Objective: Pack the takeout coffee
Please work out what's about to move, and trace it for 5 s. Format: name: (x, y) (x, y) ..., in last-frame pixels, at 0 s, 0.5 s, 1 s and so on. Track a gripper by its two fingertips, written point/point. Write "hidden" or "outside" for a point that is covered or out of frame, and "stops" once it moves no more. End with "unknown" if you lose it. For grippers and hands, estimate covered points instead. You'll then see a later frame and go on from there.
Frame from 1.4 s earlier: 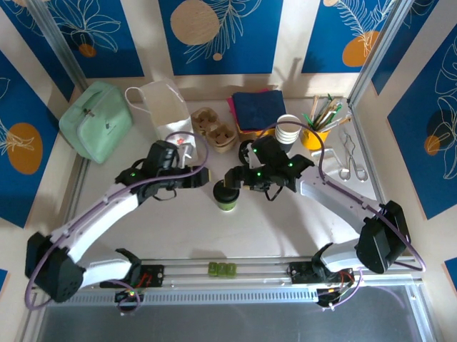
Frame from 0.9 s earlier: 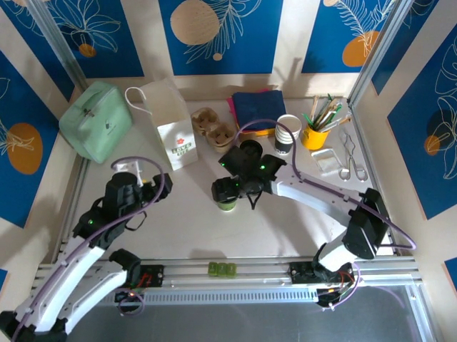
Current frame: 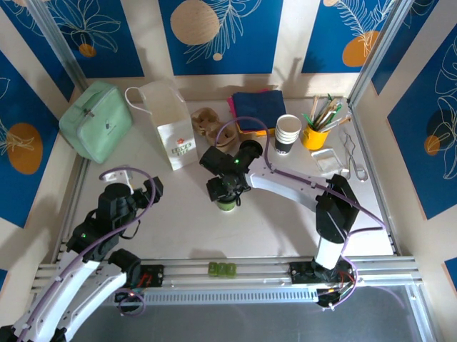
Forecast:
green coffee cup with black lid: (226, 195) (227, 195) (228, 195) (228, 194) (258, 185) (292, 173) (308, 169) stops
robot's right gripper: (218, 194)/(238, 187) (219, 193)/(238, 187) (219, 194)/(238, 187) (223, 192)/(240, 186) (252, 181)/(270, 178) (292, 165)/(310, 167) (304, 162)/(322, 166) (305, 158)/(323, 161) (302, 155)/(327, 161) (304, 140)/(330, 147) (278, 149)/(301, 155)

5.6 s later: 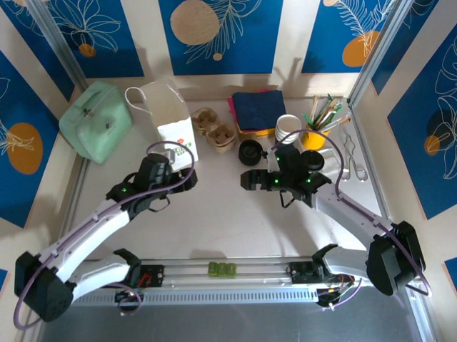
brown pulp cup carrier: (214, 128) (214, 128) (214, 128) (214, 129) (215, 129) (215, 128) (215, 124) (217, 120) (225, 152) (225, 178) (228, 185)
robot's left gripper: (176, 179)/(193, 175) (216, 155)/(230, 151) (211, 148)/(221, 142) (209, 147)/(215, 143) (214, 146)/(218, 143) (215, 144)/(217, 143) (213, 137)/(213, 137) (210, 133)/(210, 132) (203, 165)/(203, 165) (201, 188)/(201, 188) (202, 193)/(202, 193)
robot's right gripper: (244, 180)/(263, 179) (248, 178)/(269, 177) (256, 171)/(277, 173) (256, 173)/(277, 175) (256, 173)/(277, 176) (255, 174)/(276, 176) (255, 174)/(276, 176) (250, 173)/(269, 173) (241, 175)/(258, 167) (223, 192)/(241, 174) (223, 189)/(241, 171)

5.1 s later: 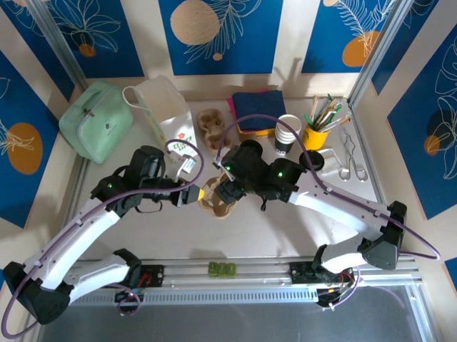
white paper takeout bag: (166, 120) (166, 120) (166, 120) (166, 120) (166, 120) (166, 120) (166, 120) (166, 120) (169, 129) (174, 152) (197, 171)
brown pulp cup carrier: (229, 185) (230, 183) (230, 182) (231, 183) (233, 184) (237, 185) (240, 185) (243, 186) (247, 184) (252, 178) (268, 162)
robot's left gripper: (202, 193)/(202, 193) (203, 192)/(203, 192) (203, 192)/(203, 192) (200, 189)/(205, 191) (153, 146)/(166, 143) (139, 127)/(155, 120) (144, 117)/(157, 111) (150, 117)/(152, 116) (149, 124)/(149, 124) (150, 149)/(150, 149) (173, 166)/(174, 166)
robot's right gripper: (223, 189)/(239, 172) (222, 188)/(235, 174) (223, 186)/(234, 175) (226, 186)/(235, 176) (228, 187)/(238, 178) (234, 188)/(244, 179) (236, 188)/(247, 179) (239, 189)/(250, 180) (242, 189)/(252, 180) (246, 178)/(258, 170) (261, 161)/(273, 154)

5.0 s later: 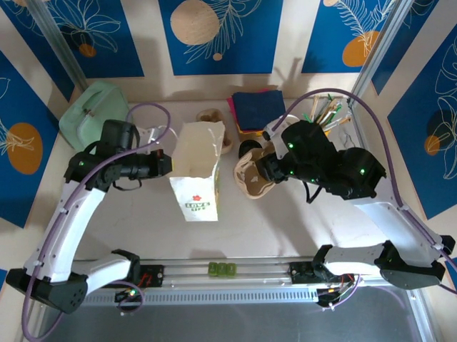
white paper takeout bag: (197, 171) (231, 187) (240, 182) (240, 181) (239, 181) (239, 181) (239, 182) (237, 182) stops
brown pulp cup carrier: (268, 162) (266, 145) (253, 141) (253, 148) (254, 155) (255, 162) (254, 162) (252, 169) (250, 171) (246, 174) (243, 176)
robot's left gripper: (173, 166)/(173, 166) (206, 176)/(206, 176) (215, 173)/(215, 174) (215, 175)/(215, 175) (215, 175)/(215, 175) (215, 175)/(216, 175) (216, 176)/(216, 176) (216, 177)/(216, 177) (217, 178)/(217, 178) (217, 179)/(217, 179) (211, 177)/(211, 177)
robot's right gripper: (260, 161)/(272, 154) (257, 145)/(269, 138) (241, 142)/(250, 136) (236, 147)/(243, 142) (238, 156)/(245, 152) (242, 165)/(249, 160) (243, 166)/(250, 161) (244, 169)/(252, 163) (243, 172)/(250, 165) (241, 177)/(248, 170) (239, 182)/(245, 174)

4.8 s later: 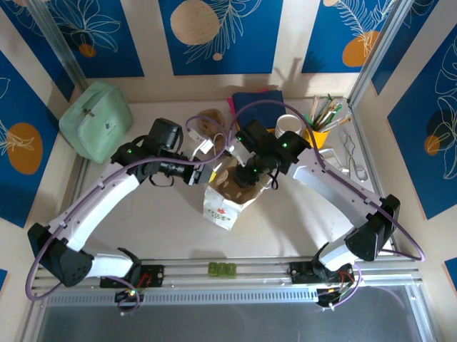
white paper takeout bag: (236, 182) (233, 184) (231, 185) (230, 186) (228, 187) (227, 187) (225, 187) (221, 185) stops
brown pulp cup carrier: (244, 175) (241, 178) (237, 179) (236, 181) (235, 184) (233, 187) (231, 190) (226, 190) stops
robot's left gripper: (215, 176)/(215, 176) (209, 178)/(209, 178) (210, 179)/(210, 179) (209, 179)/(210, 179) (208, 180)/(208, 180) (205, 180)/(205, 180) (200, 178)/(200, 178) stops
robot's right gripper: (239, 180)/(246, 173) (237, 184)/(243, 176) (232, 184)/(238, 176) (230, 184)/(236, 175) (229, 186)/(235, 177) (229, 189)/(234, 179) (228, 191)/(234, 181) (228, 194)/(233, 184) (225, 193)/(231, 182) (223, 199)/(232, 182) (218, 191)/(231, 173)

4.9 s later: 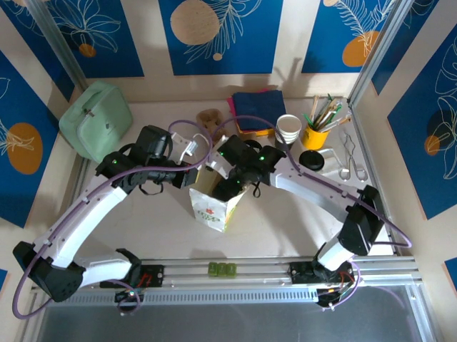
white paper takeout bag: (220, 184) (221, 185) (221, 184) (221, 184) (221, 184) (226, 201) (230, 209) (231, 203) (231, 196) (225, 190) (226, 191)
brown pulp cup carrier: (225, 192) (226, 194) (225, 194) (225, 194) (225, 194) (228, 197) (230, 200) (233, 200) (236, 200) (226, 199) (228, 199)
robot's left gripper: (198, 176)/(198, 176) (198, 176)/(199, 176) (197, 175)/(202, 177) (189, 166)/(201, 171) (187, 166)/(198, 171) (177, 163)/(189, 168) (161, 160)/(175, 165) (171, 161)/(184, 166) (187, 164)/(198, 168) (215, 168)/(224, 172) (231, 186)/(236, 187)
robot's right gripper: (219, 195)/(231, 176) (213, 174)/(229, 161) (239, 153)/(260, 152) (245, 162)/(264, 166) (244, 164)/(254, 167) (240, 166)/(241, 166) (242, 179)/(242, 179) (238, 178)/(239, 178) (248, 167)/(248, 167) stops

